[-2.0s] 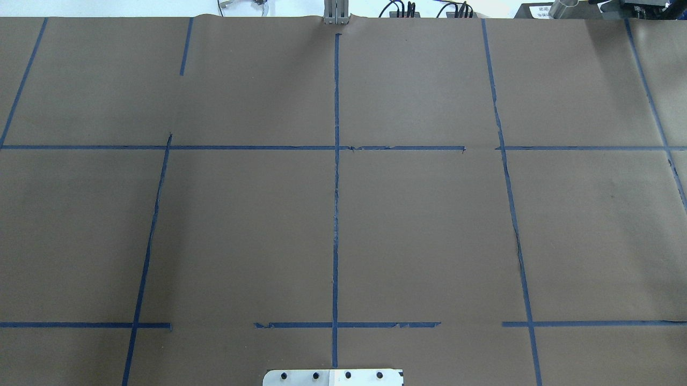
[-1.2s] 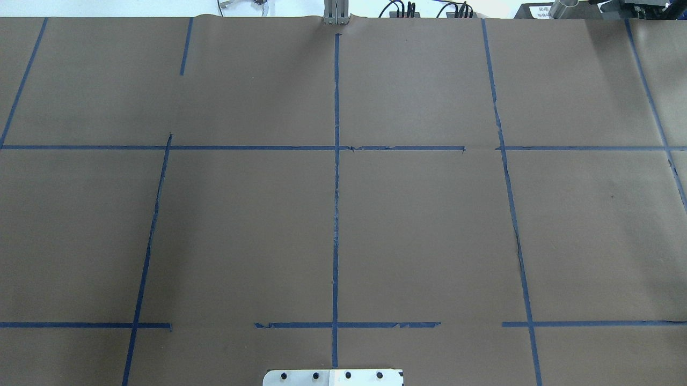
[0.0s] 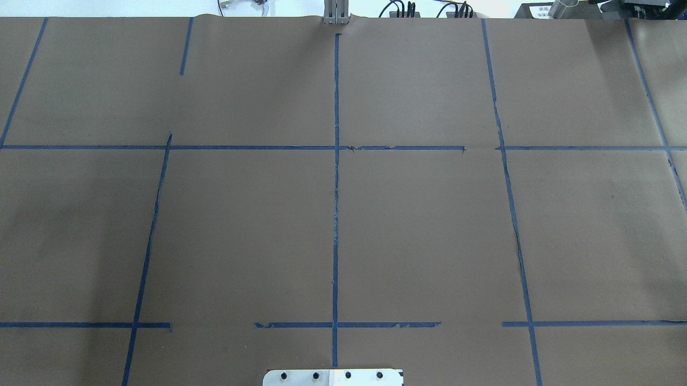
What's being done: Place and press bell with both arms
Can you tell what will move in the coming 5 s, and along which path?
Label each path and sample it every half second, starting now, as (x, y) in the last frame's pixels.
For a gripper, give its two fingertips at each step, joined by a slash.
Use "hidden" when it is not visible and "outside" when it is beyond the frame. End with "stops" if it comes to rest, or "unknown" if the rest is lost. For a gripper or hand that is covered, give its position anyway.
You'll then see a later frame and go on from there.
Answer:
light blue bell: hidden hidden hidden hidden hidden hidden hidden hidden (58, 174) (193, 162) (285, 155)
robot's left gripper: outside outside outside outside outside outside outside outside (50, 173)/(77, 178) (180, 160)/(209, 161) (282, 154)/(310, 151)

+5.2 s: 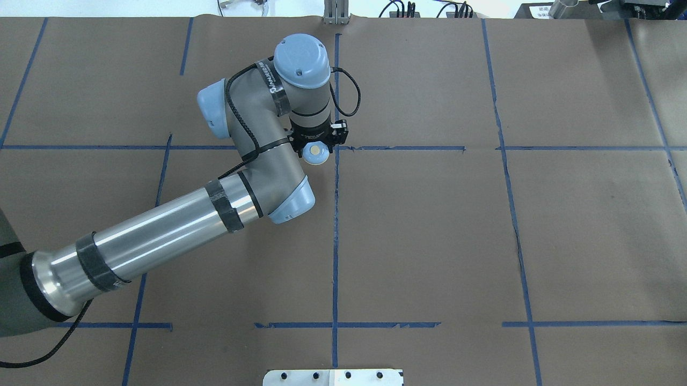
light blue bell: (316, 153) (322, 154) (328, 155) (334, 155) stops
robot's left gripper: (300, 153)/(327, 149) (319, 158)/(345, 154) (318, 158)/(355, 152) (286, 145)/(326, 143) (194, 136)/(237, 139) (99, 130)/(145, 138) (71, 132)/(118, 139) stops
robot's right gripper: outside outside outside outside (648, 142)/outside (497, 141)/(539, 134) (395, 159)/(438, 155) (334, 154)/(357, 153) (333, 147)/(333, 147) stops

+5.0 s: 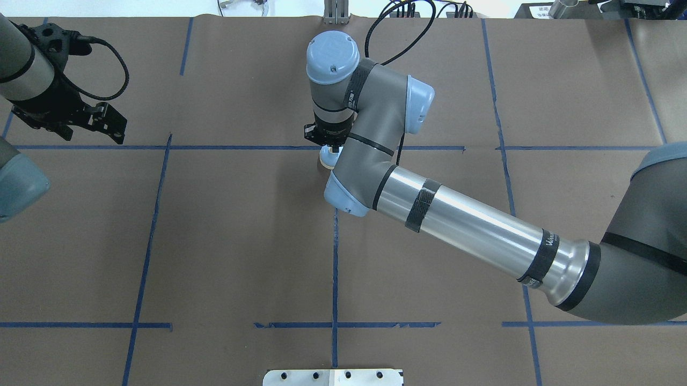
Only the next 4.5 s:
robot's left gripper: (72, 135)/(120, 139) (72, 136)/(121, 139) (69, 138)/(117, 142) (17, 133)/(63, 142) outside outside outside outside stops
robot's right gripper: (336, 149)/(336, 149) (327, 134)/(331, 134) (345, 104)/(378, 106) (439, 98)/(478, 96) (535, 111)/(573, 103) (664, 133)/outside outside outside stops

